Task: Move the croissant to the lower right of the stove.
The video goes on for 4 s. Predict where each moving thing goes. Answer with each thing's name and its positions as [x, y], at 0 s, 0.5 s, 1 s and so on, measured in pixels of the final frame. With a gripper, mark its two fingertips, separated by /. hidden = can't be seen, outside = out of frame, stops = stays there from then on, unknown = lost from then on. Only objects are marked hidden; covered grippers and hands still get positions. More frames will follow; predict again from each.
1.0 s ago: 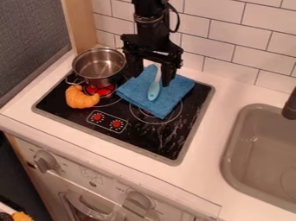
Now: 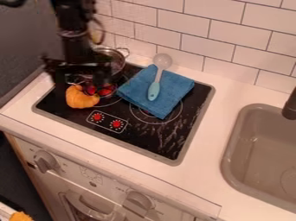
orange croissant: [81, 98] [81, 98] [81, 98] [79, 100] [88, 104] [113, 109] [140, 113] [152, 131] [156, 140]
black robot gripper: [62, 94]/[99, 90] [47, 102]/[82, 94] [46, 106]/[77, 95] [58, 110]/[85, 96] [71, 111]/[97, 101] [96, 112]/[122, 109] [123, 112]/[150, 116] [133, 125]/[163, 134] [134, 127]/[169, 138]

